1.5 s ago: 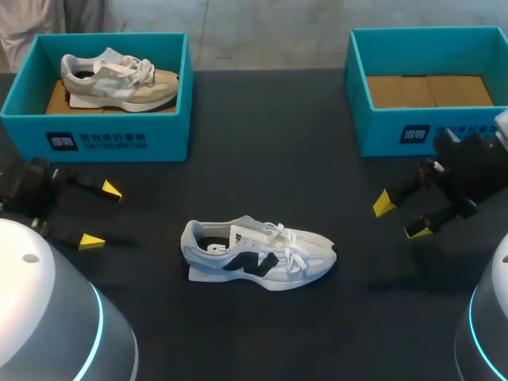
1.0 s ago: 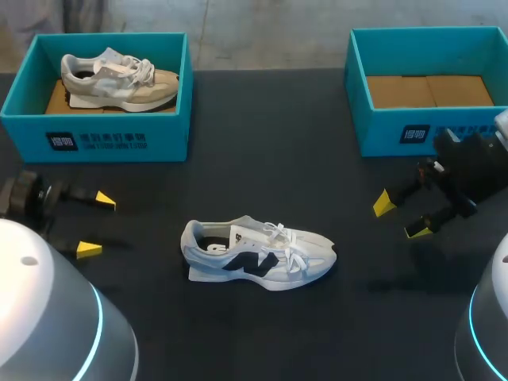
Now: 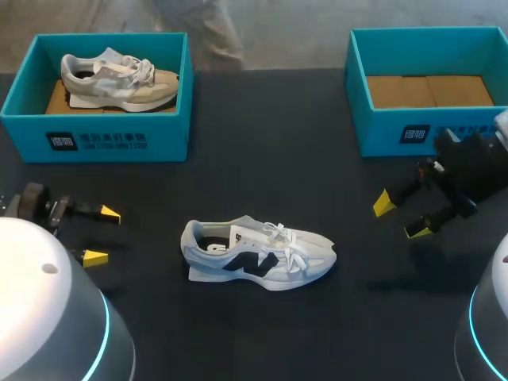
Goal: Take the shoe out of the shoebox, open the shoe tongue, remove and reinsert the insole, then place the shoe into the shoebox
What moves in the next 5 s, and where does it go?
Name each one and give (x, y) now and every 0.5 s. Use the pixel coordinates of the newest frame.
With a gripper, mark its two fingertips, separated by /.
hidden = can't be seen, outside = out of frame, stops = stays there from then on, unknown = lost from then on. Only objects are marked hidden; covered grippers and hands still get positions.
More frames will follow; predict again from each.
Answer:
robot's left gripper: (118, 222)/(107, 255) (118, 222)/(107, 255) (128, 226)/(117, 260) (149, 231)/(139, 265) (166, 229)/(159, 263) (178, 227)/(173, 260) (187, 225)/(182, 259) (194, 227)/(189, 261) (201, 233)/(196, 266) (209, 235)/(204, 268) (216, 236)/(212, 269)

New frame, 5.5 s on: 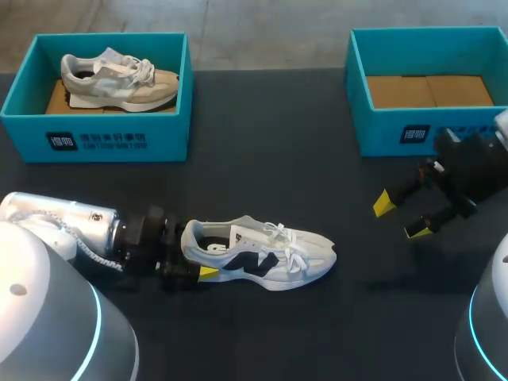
robot's right gripper: (377, 214)/(405, 233) (377, 214)/(405, 233) (377, 214)/(405, 233) (355, 214)/(390, 228) (312, 210)/(355, 221) (302, 211)/(348, 220) (282, 216)/(331, 217) (235, 218)/(284, 215) (227, 220)/(277, 214) (221, 217)/(270, 208) (213, 226)/(260, 214)

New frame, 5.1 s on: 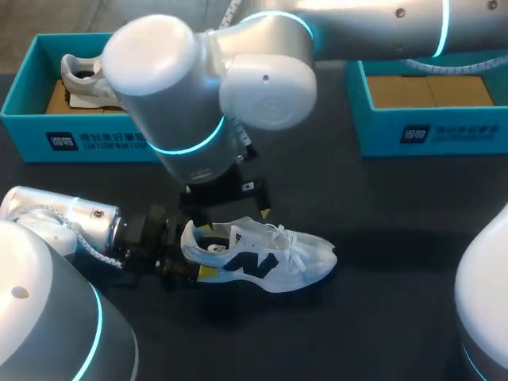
robot's right gripper: (214, 227)/(260, 215) (217, 233)/(260, 217) (220, 237)/(260, 220) (223, 240)/(261, 221) (229, 242)/(267, 223) (235, 241)/(273, 224) (241, 239)/(281, 223) (256, 231)/(275, 225) (258, 230)/(272, 226) (257, 237)/(270, 233) (264, 233)/(265, 233)

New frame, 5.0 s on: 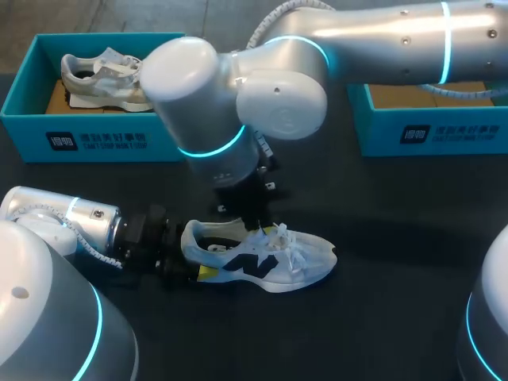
robot's right gripper: (264, 233)/(265, 233) (279, 231)/(281, 231) (292, 229)/(293, 230) (302, 236)/(303, 236) (312, 238)/(313, 239) (301, 233)/(316, 238) (271, 219)/(318, 225) (261, 214)/(286, 208) (245, 218)/(245, 218) (254, 218)/(254, 218) (245, 219)/(245, 219)

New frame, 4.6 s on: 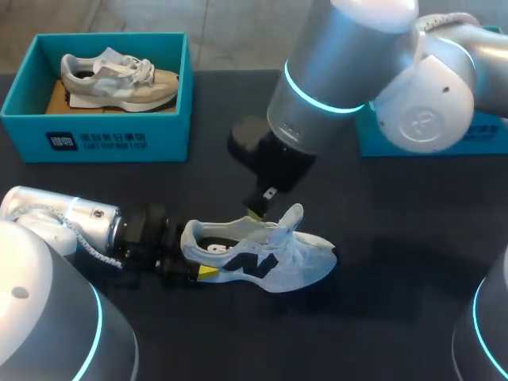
robot's right gripper: (255, 217)/(255, 217) (242, 221)/(242, 221) (233, 218)/(233, 218) (225, 232)/(225, 232) (229, 237)/(229, 237) (235, 238)/(235, 238) (242, 245)/(242, 245) (254, 247)/(254, 247) (253, 246)/(254, 240) (254, 254)/(255, 246) (253, 256)/(255, 247)

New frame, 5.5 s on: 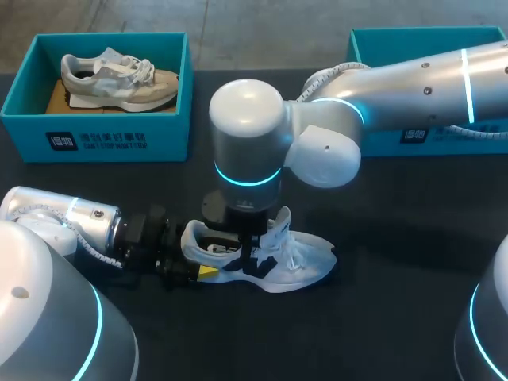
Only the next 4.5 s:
black insole: (257, 257) (257, 259) (258, 258) (258, 256) (258, 255) (261, 252) (263, 249) (263, 248) (253, 245) (251, 245)
robot's right gripper: (251, 257)/(253, 247) (252, 268)/(254, 257) (251, 268)/(252, 266) (250, 262)/(251, 259) (249, 254)/(249, 252) (257, 251)/(257, 249) (262, 251)/(263, 249) (262, 252)/(264, 244) (257, 251)/(261, 235) (252, 243)/(255, 227)

